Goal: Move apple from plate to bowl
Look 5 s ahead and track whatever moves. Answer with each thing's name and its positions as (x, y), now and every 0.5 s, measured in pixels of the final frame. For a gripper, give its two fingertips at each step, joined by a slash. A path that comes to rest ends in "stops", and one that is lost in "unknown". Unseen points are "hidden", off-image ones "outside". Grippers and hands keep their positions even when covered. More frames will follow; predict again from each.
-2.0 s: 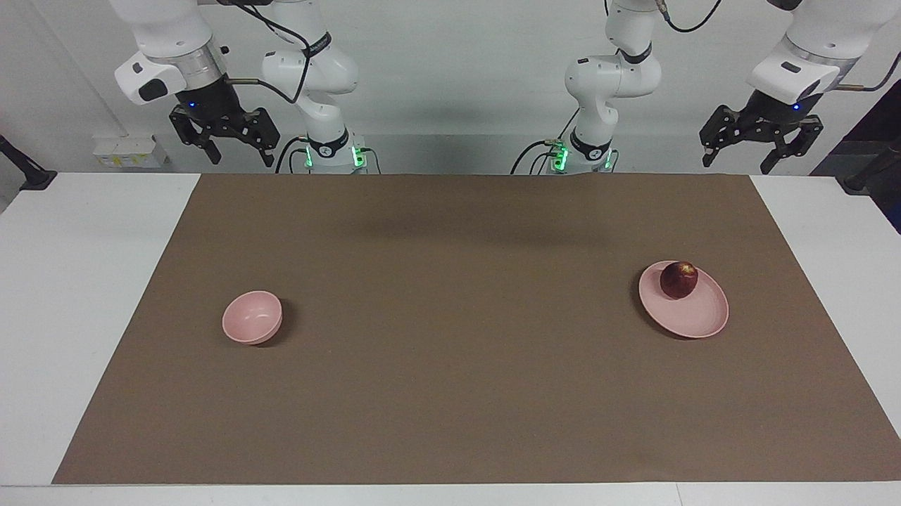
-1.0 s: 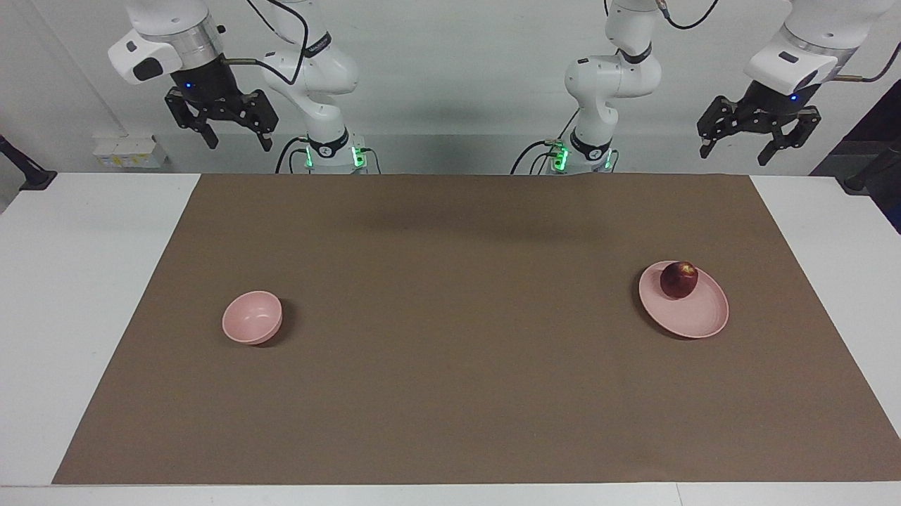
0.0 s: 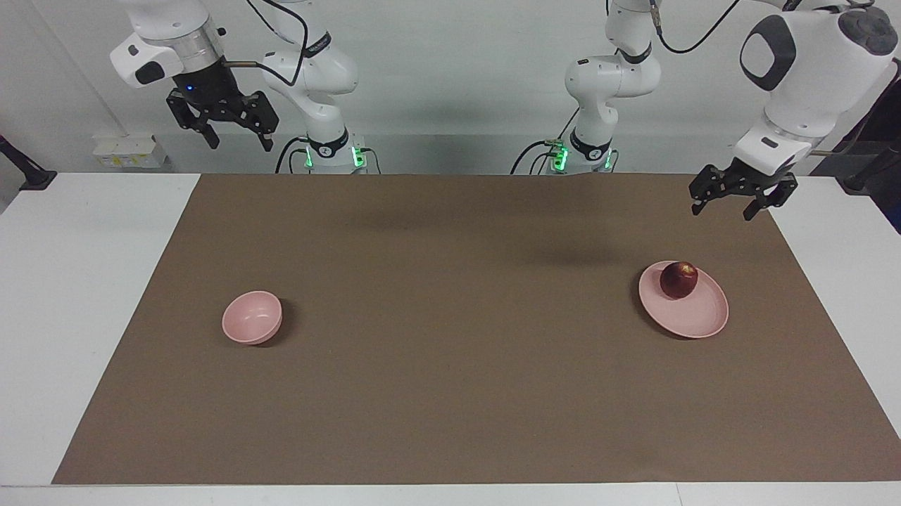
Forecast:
dark red apple: (679, 278) (679, 278) (679, 278) (679, 279) (681, 280) (676, 280) (656, 280) (569, 265) (525, 251) (510, 247) (501, 249)
robot's left gripper: (698, 212)/(746, 217) (693, 249)/(737, 252) (685, 274)/(726, 277) (671, 282)/(710, 284) (673, 284)/(699, 286) (669, 282)/(697, 285) (627, 279)/(652, 284) (561, 265)/(582, 273) (516, 247)/(535, 258) (504, 250)/(524, 260) (501, 250)/(521, 261)
robot's right gripper: (218, 144)/(268, 147) (217, 144)/(266, 147) (217, 144)/(266, 147) (245, 159)/(288, 165) (304, 172)/(334, 187) (374, 200)/(394, 221) (429, 217)/(440, 241) (467, 235)/(475, 261) (482, 248)/(484, 278) (494, 246)/(494, 278) (499, 244)/(499, 276)

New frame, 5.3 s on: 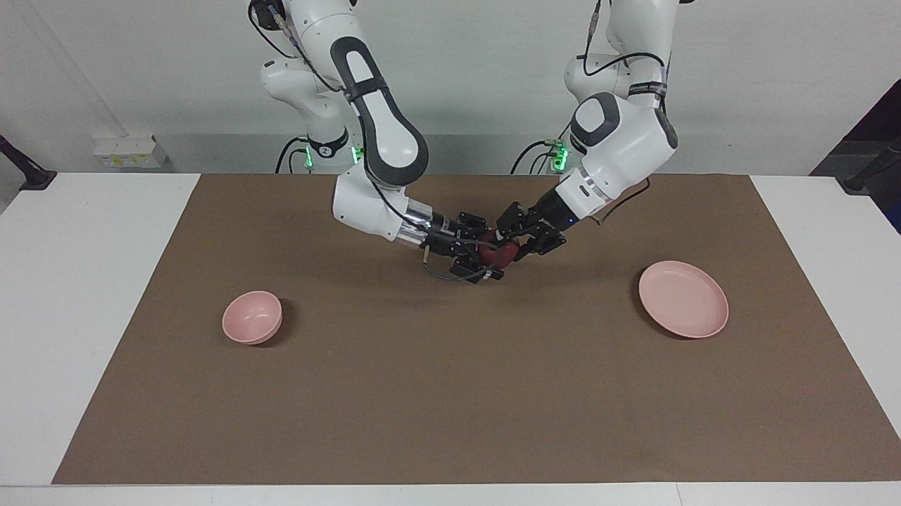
dark red apple: (497, 250) (497, 252) (486, 259) (457, 271) (409, 289) (333, 304) (246, 315) (244, 314) (254, 319) stops
robot's left gripper: (492, 248)/(512, 259) (494, 249)/(514, 260) (492, 242)/(519, 257) (529, 233)/(566, 248) (597, 227)/(643, 236) (658, 172)/(710, 178) (672, 167)/(725, 172) (698, 164)/(751, 170) (696, 164)/(749, 169) (695, 161)/(747, 167) (695, 156)/(747, 161)
robot's right gripper: (502, 242)/(502, 274) (506, 244)/(506, 271) (498, 252)/(497, 278) (463, 271)/(467, 293) (401, 294)/(416, 312) (319, 318)/(343, 328) (238, 319)/(268, 327) (240, 321)/(270, 328) (231, 317)/(267, 326) (211, 281)/(254, 287) (219, 217)/(265, 223)

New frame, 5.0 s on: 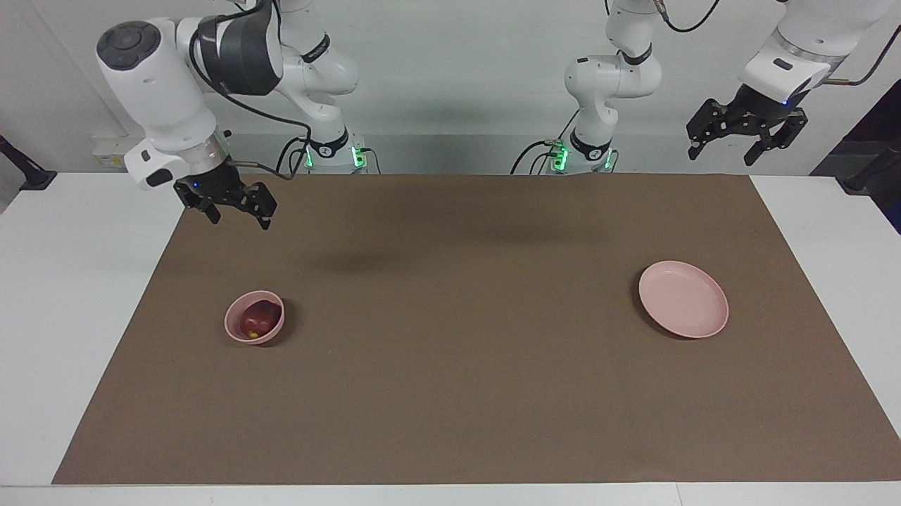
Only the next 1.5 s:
robot's right gripper: (219, 221)/(265, 227) (210, 180)/(258, 186) (213, 182)/(262, 187) (217, 175)/(268, 179)

